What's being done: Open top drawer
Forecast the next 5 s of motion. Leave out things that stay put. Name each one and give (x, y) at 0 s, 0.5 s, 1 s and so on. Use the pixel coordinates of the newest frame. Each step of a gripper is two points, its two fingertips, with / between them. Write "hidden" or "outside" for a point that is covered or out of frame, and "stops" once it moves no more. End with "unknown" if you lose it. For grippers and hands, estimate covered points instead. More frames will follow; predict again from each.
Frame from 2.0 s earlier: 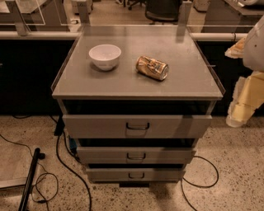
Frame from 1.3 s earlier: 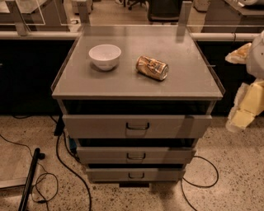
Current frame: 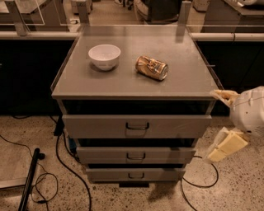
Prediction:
white gripper with yellow fingers: (211, 93)/(207, 159) (197, 107)/(192, 168) (186, 112)/(179, 169) (180, 109)/(173, 161) (177, 109)/(169, 159) (173, 110)/(166, 158) (172, 112)/(163, 157) (170, 110)/(161, 155) (169, 110)/(158, 149) (167, 112)/(158, 137) (163, 117)/(161, 127)

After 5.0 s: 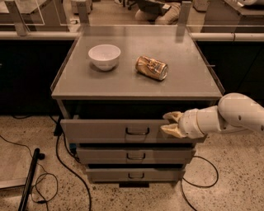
gray drawer with metal handle: (136, 125) (136, 128) (136, 132) (135, 136) (135, 137) (135, 137) (135, 137) (135, 140) (133, 144) (134, 145) (135, 146)
white gripper with yellow fingers: (163, 117)/(161, 127) (162, 121)/(160, 129) (163, 128)/(161, 135) (164, 133)/(162, 141) (164, 134)/(163, 142) (166, 130)/(162, 146) (166, 131)/(163, 143) (170, 137)/(168, 147) (170, 144)/(168, 153) (172, 146)/(171, 156) (174, 149)/(173, 159)

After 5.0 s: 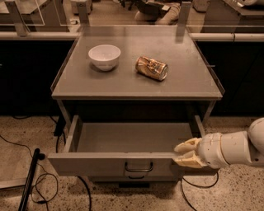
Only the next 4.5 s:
gray drawer with metal handle: (135, 146) (135, 146) (135, 146) (135, 147) (134, 150) stops
white gripper with yellow fingers: (174, 149)/(173, 159) (175, 144)/(172, 163) (175, 145)/(172, 161) (175, 150)/(173, 160) (176, 156)/(174, 166) (178, 158)/(177, 167) (179, 158)/(178, 167) (181, 155)/(179, 172) (188, 144)/(182, 186) (192, 138)/(184, 195)

